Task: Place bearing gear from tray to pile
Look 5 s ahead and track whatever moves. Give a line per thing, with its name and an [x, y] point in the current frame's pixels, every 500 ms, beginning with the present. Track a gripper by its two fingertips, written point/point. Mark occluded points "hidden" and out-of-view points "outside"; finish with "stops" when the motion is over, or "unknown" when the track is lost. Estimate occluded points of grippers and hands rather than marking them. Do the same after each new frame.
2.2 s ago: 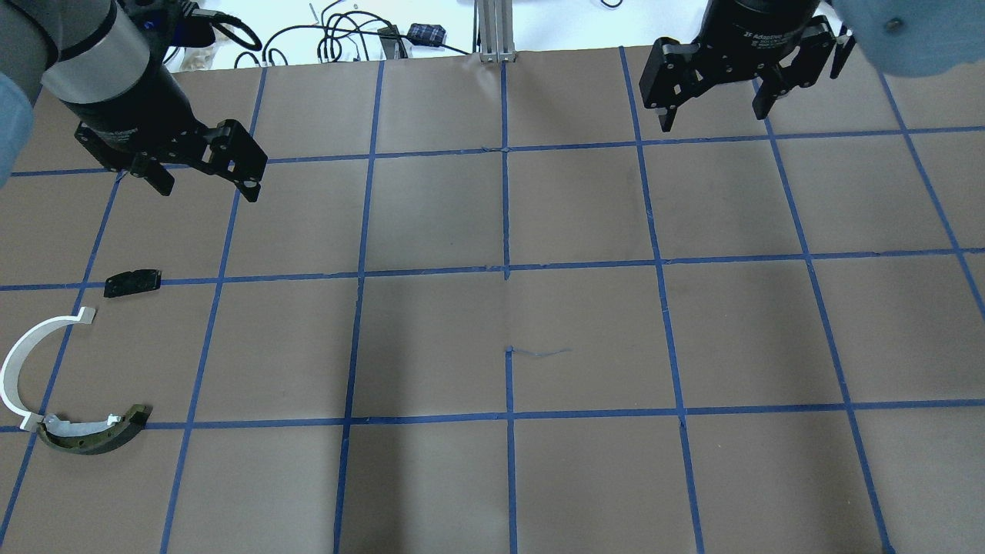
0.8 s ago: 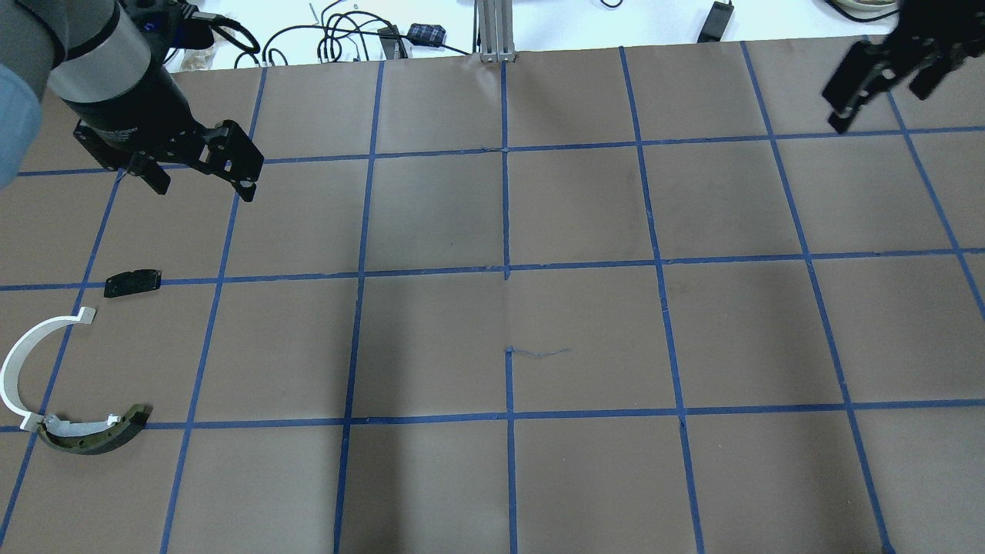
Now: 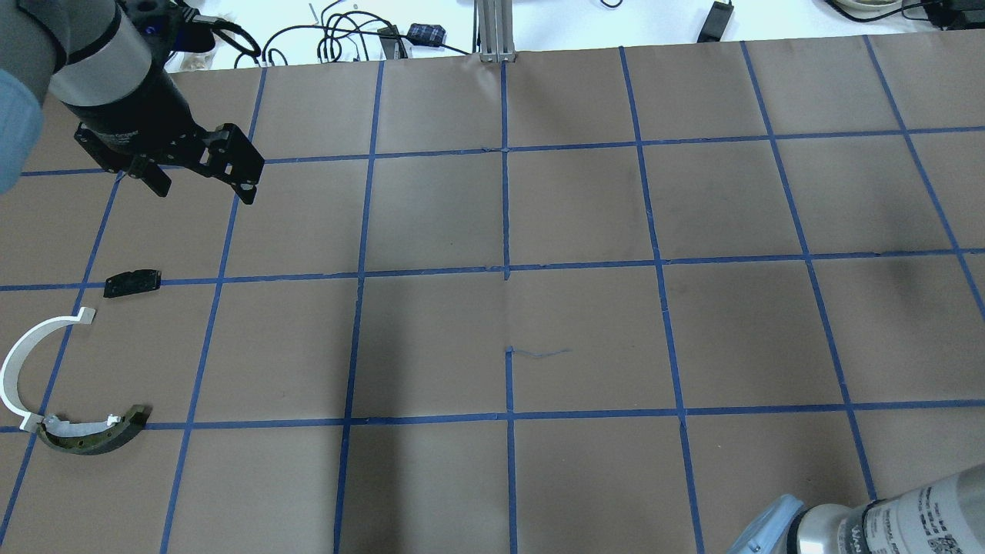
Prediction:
small black bearing gear: hidden hidden hidden hidden hidden hidden hidden [894, 165] [651, 210] [586, 233] [521, 256]
robot's right gripper: outside outside outside outside outside outside outside [907, 160]/[922, 152] [652, 215]/[671, 212] [536, 264]/[552, 262] [514, 264]/[532, 262]

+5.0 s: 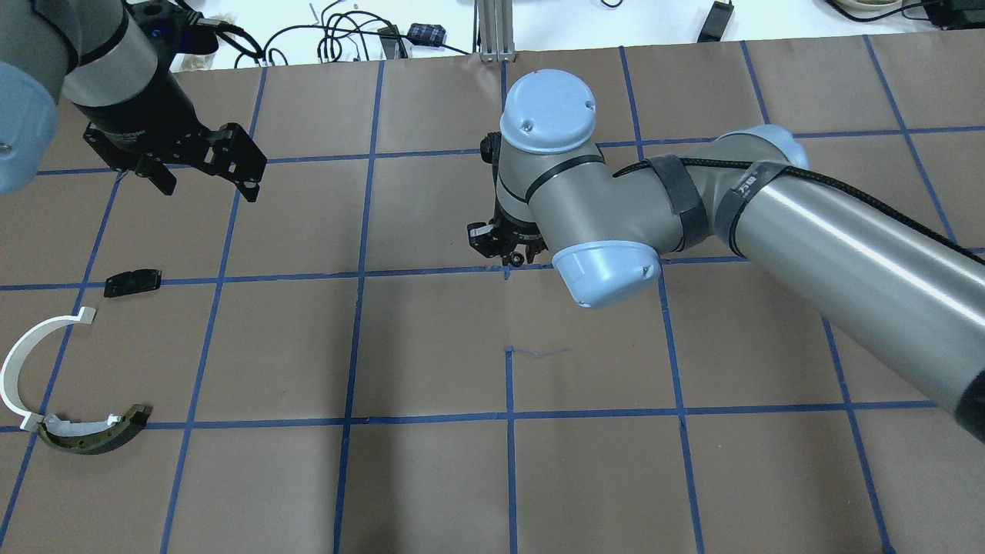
small black bearing gear: [516, 259] [467, 302] [436, 329] [436, 329] [436, 329] [436, 329] [436, 329] [436, 329] [436, 329] [415, 292] [287, 255]
robot's left gripper: [168, 190]/[247, 196] [175, 197]/[251, 202] [238, 223]/[310, 225] [359, 264]/[424, 268] [390, 282]/[448, 288] [403, 299]/[458, 306] [401, 320]/[454, 329] [403, 327]/[453, 336] [419, 334]/[439, 337] [410, 306]/[424, 308] [288, 243]/[302, 244]
robot's right gripper: [515, 260]/[536, 257] [586, 168]/[645, 160] [865, 140]/[913, 112] outside outside outside outside outside outside outside outside

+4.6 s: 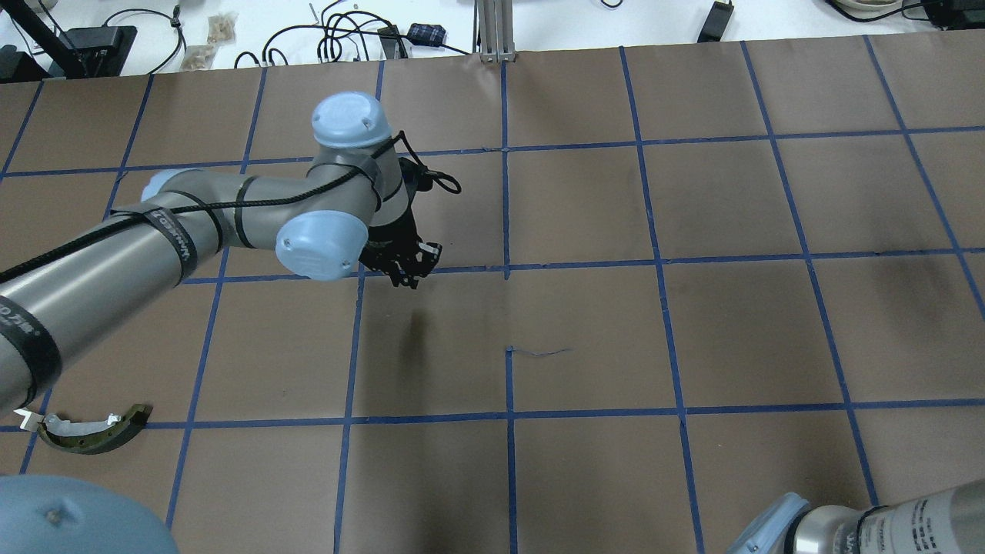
small black bearing gear: [408, 280] [241, 246] [110, 296] [81, 330] [92, 337] [114, 337] stops
small black bearing gear: hidden hidden hidden [815, 199] [660, 221] [508, 284] [440, 288] [427, 279] stops
robot's left gripper: [390, 284]/[405, 286] [235, 246]/[249, 246] [88, 307]/[102, 306] [64, 346]/[78, 344] [85, 346]/[99, 344] [71, 320]/[117, 318] [108, 250]/[165, 257] [232, 234]/[289, 238] [326, 249]/[382, 245] [366, 273]/[419, 255] [389, 287]/[439, 266]
robot's right gripper: outside outside outside [788, 207]/[805, 191] [540, 241]/[561, 235] [484, 257]/[514, 250] [484, 232]/[548, 219] [608, 165]/[685, 152] [674, 162]/[758, 144] [656, 152]/[737, 141] [668, 144]/[751, 137]

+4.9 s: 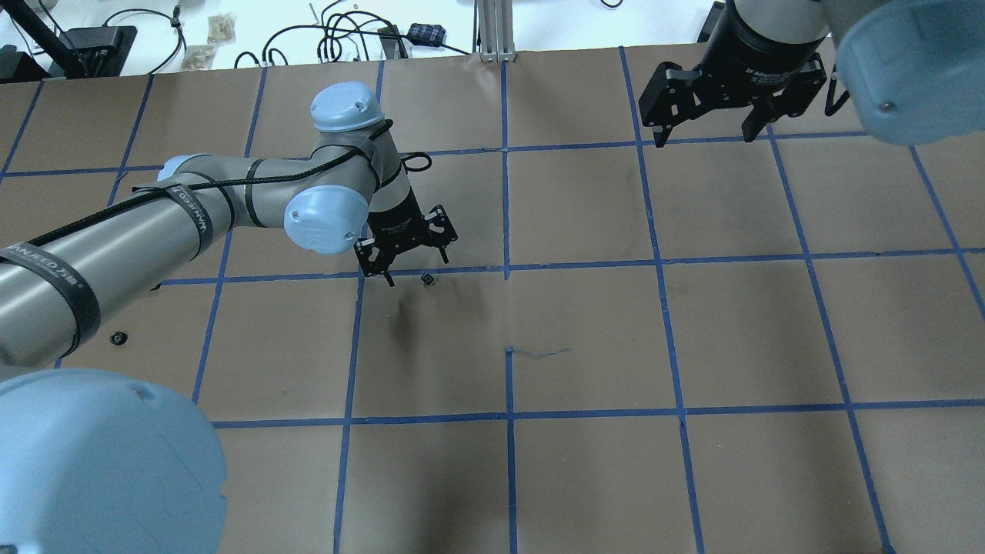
small black bearing gear: [426, 279] [424, 278] [422, 277] [331, 272] [219, 267] [130, 321] [116, 335] [121, 336] [131, 333] [138, 340] [142, 343]
robot's left gripper: [388, 285]/[438, 263] [394, 291]/[437, 273] [413, 286]/[422, 282] [338, 254]/[346, 252] [175, 286]/[184, 286] [99, 338]/[108, 337] [97, 348]/[105, 348] [102, 349]/[111, 348] [83, 336]/[129, 333] [87, 327]/[139, 322] [79, 278]/[137, 277]

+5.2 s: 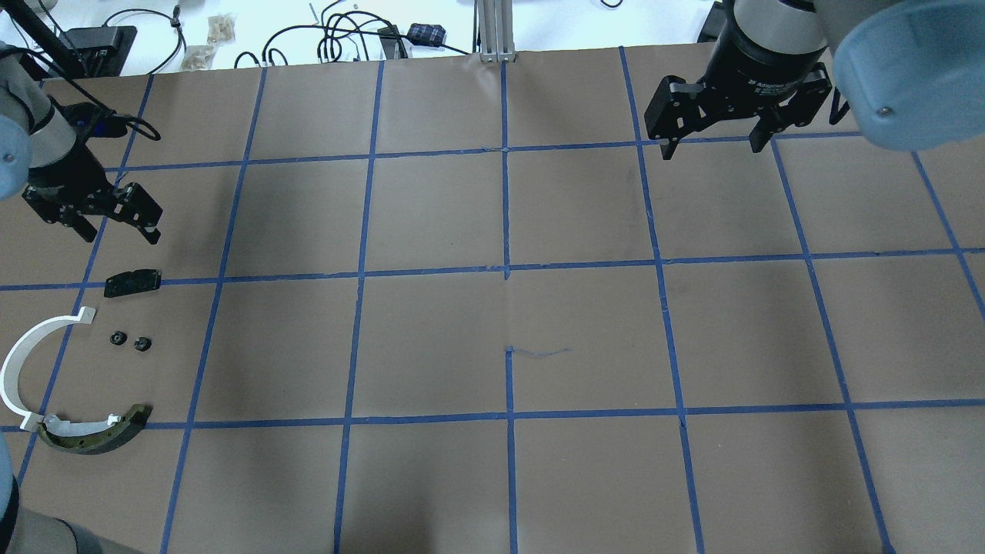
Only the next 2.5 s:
robot's left gripper: [83, 243]/[144, 244] [134, 182]/[205, 180] [205, 176]/[280, 167] [206, 195]/[283, 183] [201, 198]/[280, 189] [202, 199]/[281, 193]

